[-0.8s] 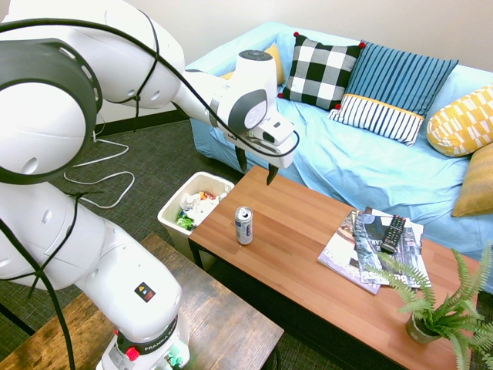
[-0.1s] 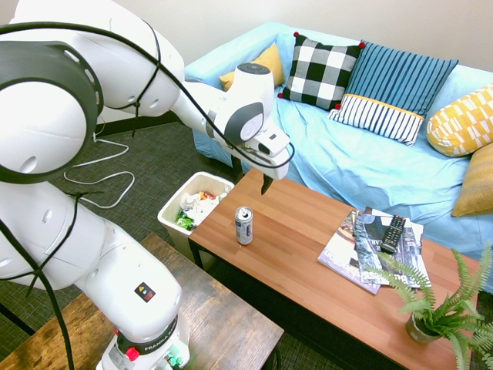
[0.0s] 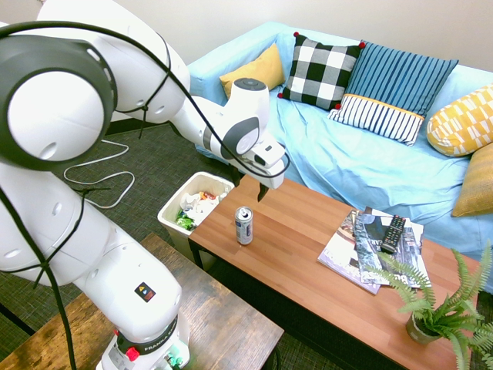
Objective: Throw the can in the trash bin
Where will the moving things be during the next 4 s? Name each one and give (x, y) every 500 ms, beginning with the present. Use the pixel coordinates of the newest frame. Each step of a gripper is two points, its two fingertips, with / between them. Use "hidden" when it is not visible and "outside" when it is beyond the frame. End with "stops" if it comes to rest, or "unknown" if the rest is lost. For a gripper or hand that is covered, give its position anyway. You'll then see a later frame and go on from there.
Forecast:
silver drink can: (244, 226) (244, 226) (244, 226) (244, 226) (241, 222) (237, 216) (227, 207) (216, 199) (206, 190)
gripper: (261, 197)/(240, 183) (253, 214)/(235, 201) (252, 228)/(234, 215) (254, 233)/(237, 220) (254, 233)/(239, 220) (241, 214)/(232, 208) (197, 167)/(189, 164) (203, 184)/(196, 181) (208, 187)/(201, 185)

